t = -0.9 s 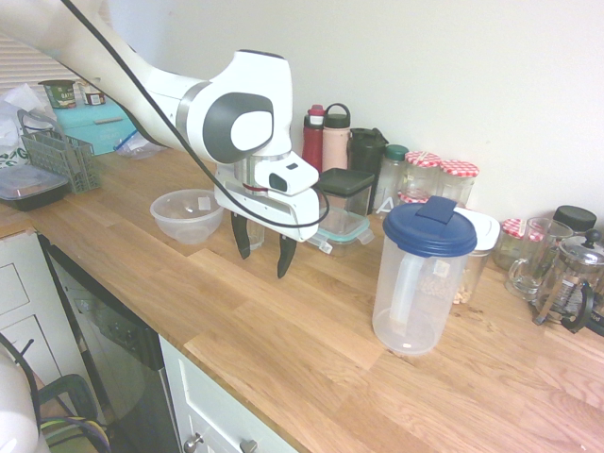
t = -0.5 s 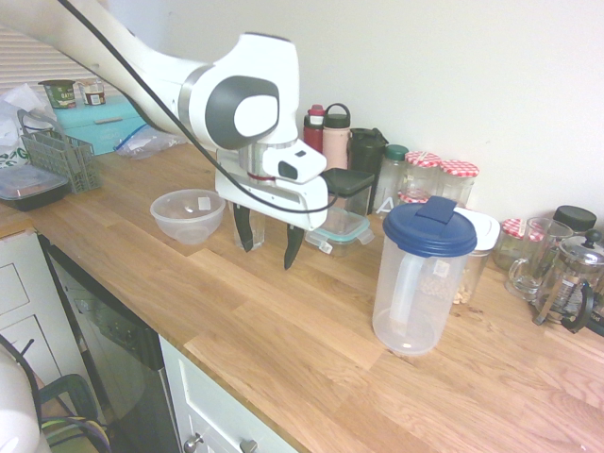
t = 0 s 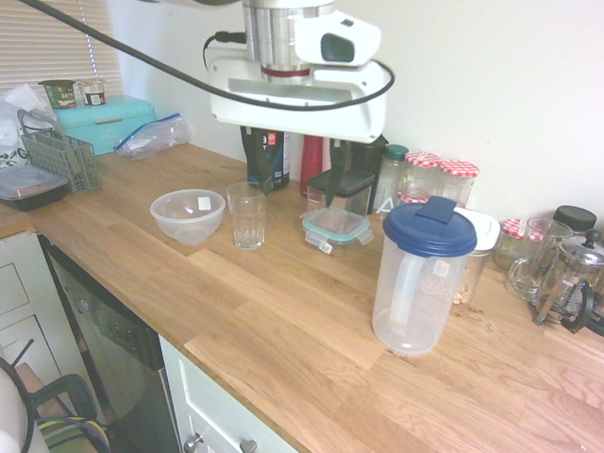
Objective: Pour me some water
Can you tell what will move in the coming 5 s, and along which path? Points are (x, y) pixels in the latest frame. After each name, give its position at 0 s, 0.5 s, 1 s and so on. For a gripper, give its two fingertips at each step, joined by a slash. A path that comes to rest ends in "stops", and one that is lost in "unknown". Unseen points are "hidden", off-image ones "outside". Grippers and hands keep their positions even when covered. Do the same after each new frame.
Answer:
clear pitcher with blue lid: (421, 276) (421, 276) (421, 276) (421, 276) (424, 275) (403, 237) (342, 188) (283, 188) (272, 185) stops
gripper: (322, 199)/(268, 187) (400, 237)/(335, 220) (429, 284)/(373, 262) (424, 278)/(388, 265) (417, 278)/(403, 273) (430, 243)/(423, 242) (342, 147)/(336, 148) (296, 150)/(291, 152) (278, 133)/(274, 135) (271, 131)/(267, 132) (277, 131)/(273, 132)

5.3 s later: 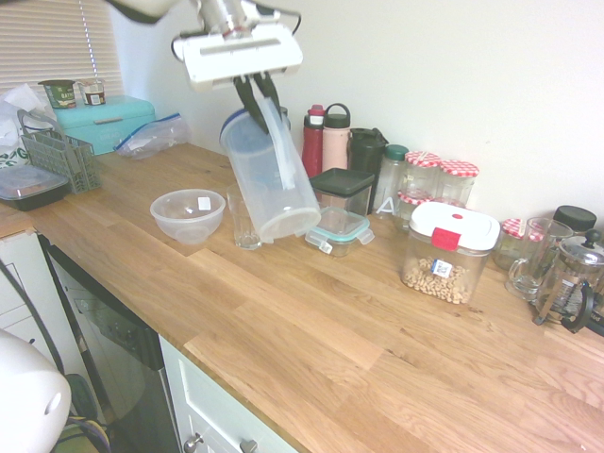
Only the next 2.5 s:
clear pitcher with blue lid: (269, 173) (321, 153) (360, 204) (388, 228) (416, 243) (405, 264)
gripper: (278, 113)/(273, 114) (330, 83)/(324, 84) (379, 175)/(372, 174) (382, 206)/(376, 204) (395, 241)/(390, 239) (383, 258)/(378, 256)

